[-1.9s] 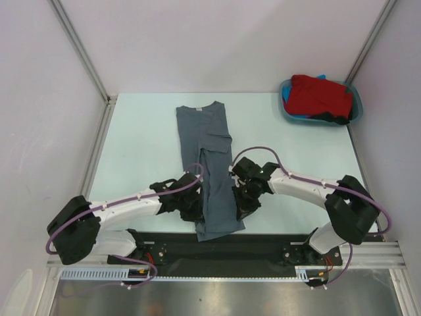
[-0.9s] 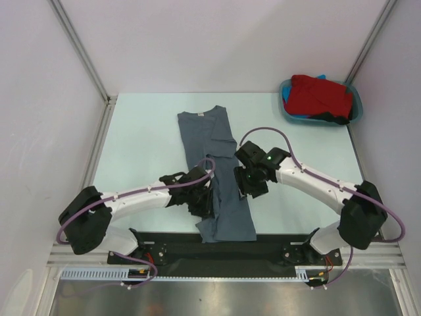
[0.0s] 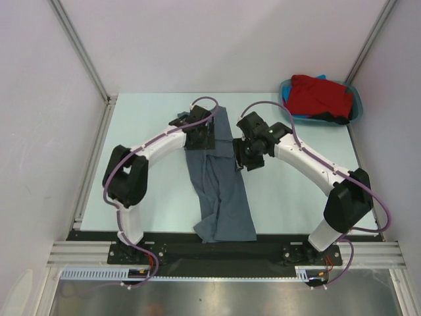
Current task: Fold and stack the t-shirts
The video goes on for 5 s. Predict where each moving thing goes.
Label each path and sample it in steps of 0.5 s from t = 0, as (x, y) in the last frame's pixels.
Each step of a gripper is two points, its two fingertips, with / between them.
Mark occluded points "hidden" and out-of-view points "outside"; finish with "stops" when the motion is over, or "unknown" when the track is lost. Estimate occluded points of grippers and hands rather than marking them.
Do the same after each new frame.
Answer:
grey t-shirt: (217, 172) (217, 172) (217, 172) (217, 172) (219, 173) (223, 174) stops
robot's left gripper: (196, 148)/(211, 147) (205, 132)/(205, 132) (192, 137)/(192, 137) (193, 136)/(193, 136) (199, 132)/(199, 132) (220, 127)/(220, 127) (225, 127)/(227, 127) (207, 142)/(209, 142) (213, 160)/(213, 160) (212, 170)/(212, 170) (213, 165)/(213, 165)
robot's right gripper: (236, 170)/(247, 169) (233, 163)/(242, 163) (233, 163)/(242, 163) (231, 160)/(240, 160) (229, 162)/(237, 162) (229, 163)/(237, 164) (232, 168)/(240, 169) (247, 170)/(252, 170) (238, 165)/(238, 165) (237, 166)/(237, 166) (234, 165)/(234, 165)

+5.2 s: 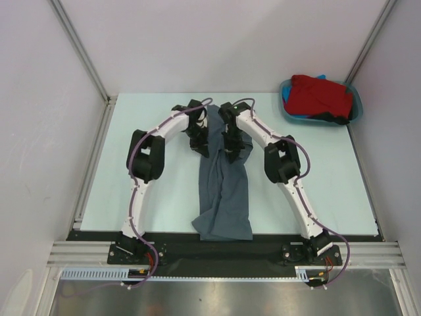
robot's left gripper: (208, 156)/(208, 156) (203, 148)/(203, 148) (202, 134)/(202, 134) (210, 154)/(210, 154) (214, 166)/(214, 166) (212, 173)/(212, 173) (212, 176)/(212, 176) (188, 171)/(207, 170) (175, 195)/(196, 190) (173, 196)/(194, 191) (173, 199)/(195, 193)
robot's right gripper: (231, 163)/(231, 163) (227, 161)/(227, 161) (228, 146)/(228, 146) (237, 130)/(237, 130) (240, 128)/(240, 128) (236, 119)/(236, 119) (234, 111)/(239, 113) (245, 113)/(252, 113) (250, 200)/(261, 197) (246, 214)/(256, 210) (239, 220)/(249, 214)

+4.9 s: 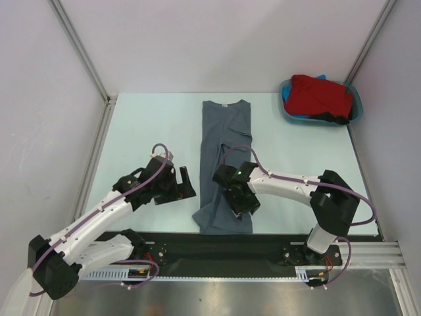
robot's left gripper: (173, 199)/(195, 193) (174, 199)/(195, 194) (174, 199)/(195, 194) (174, 200)/(195, 195) (175, 201)/(197, 196) (171, 192)/(193, 186) (151, 190)/(172, 178) (151, 192)/(173, 180) (150, 187)/(173, 177) (147, 196)/(170, 186) (144, 197)/(167, 187)
robot's right gripper: (241, 218)/(251, 213) (239, 220)/(249, 215) (245, 221)/(250, 218) (248, 218)/(248, 218) (256, 225)/(264, 221) (231, 205)/(240, 202) (209, 207)/(217, 204) (209, 213)/(218, 210) (191, 208)/(200, 209) (207, 224)/(215, 227) (204, 213)/(212, 216)

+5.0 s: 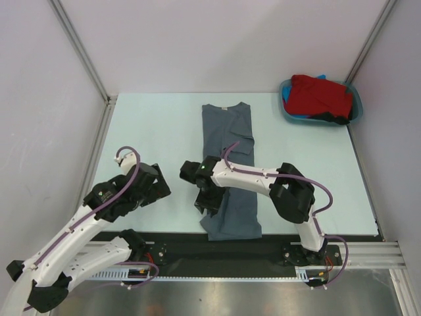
robot's left gripper: (144, 197)/(167, 187) (144, 197)/(167, 187) (145, 198)/(168, 188) (150, 198)/(173, 188) (175, 203)/(197, 199) (194, 208)/(215, 206) (200, 197)/(221, 196) (206, 154)/(224, 148) (201, 140)/(217, 131) (199, 141)/(214, 132) (206, 136)/(219, 126)
robot's right gripper: (204, 213)/(212, 216) (210, 216)/(211, 216) (216, 216)/(216, 216) (234, 231)/(252, 233) (251, 230)/(273, 234) (256, 195)/(276, 202) (251, 185)/(271, 190) (239, 160)/(258, 165) (244, 135)/(260, 141) (248, 133)/(263, 141) (241, 130)/(252, 139)

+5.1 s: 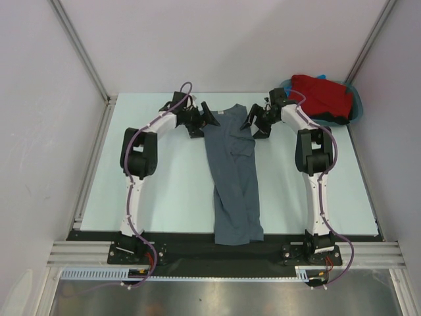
grey t-shirt: (232, 173) (232, 171) (230, 166) (222, 156) (222, 156) (222, 156) (222, 156) (222, 156) (222, 156) (222, 158) (221, 159)
robot's left gripper: (206, 136)/(219, 125) (209, 132)/(221, 122) (214, 121)/(215, 120) (198, 109)/(205, 97) (191, 128)/(203, 116) (190, 188)/(205, 178) (193, 187)/(206, 177) (197, 192)/(203, 187) (203, 193)/(203, 193) (199, 202)/(200, 201) (200, 203)/(201, 202)
robot's right gripper: (241, 130)/(252, 139) (239, 134)/(242, 137) (237, 131)/(237, 131) (236, 115)/(243, 123) (255, 123)/(268, 131) (251, 162)/(263, 169) (244, 161)/(254, 167) (244, 156)/(254, 162) (245, 157)/(254, 162) (233, 162)/(240, 166) (214, 165)/(214, 165)

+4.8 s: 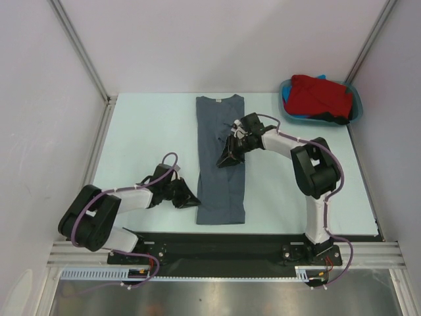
robot's left gripper: (199, 203)/(200, 202) (202, 202)/(202, 202) (202, 203)/(202, 202) (196, 210)/(197, 209) (190, 210)/(195, 206) (186, 204)/(198, 196) (189, 207)/(201, 199) (192, 210)/(203, 203) (194, 213)/(205, 205) stops
robot's right gripper: (217, 165)/(219, 166) (214, 167)/(214, 167) (216, 164)/(216, 164) (218, 161)/(218, 161) (217, 160)/(220, 161) (237, 154)/(248, 157) (252, 194)/(262, 197) (247, 209)/(255, 215) (242, 210)/(248, 215) (238, 213)/(239, 213) (248, 214)/(248, 214)

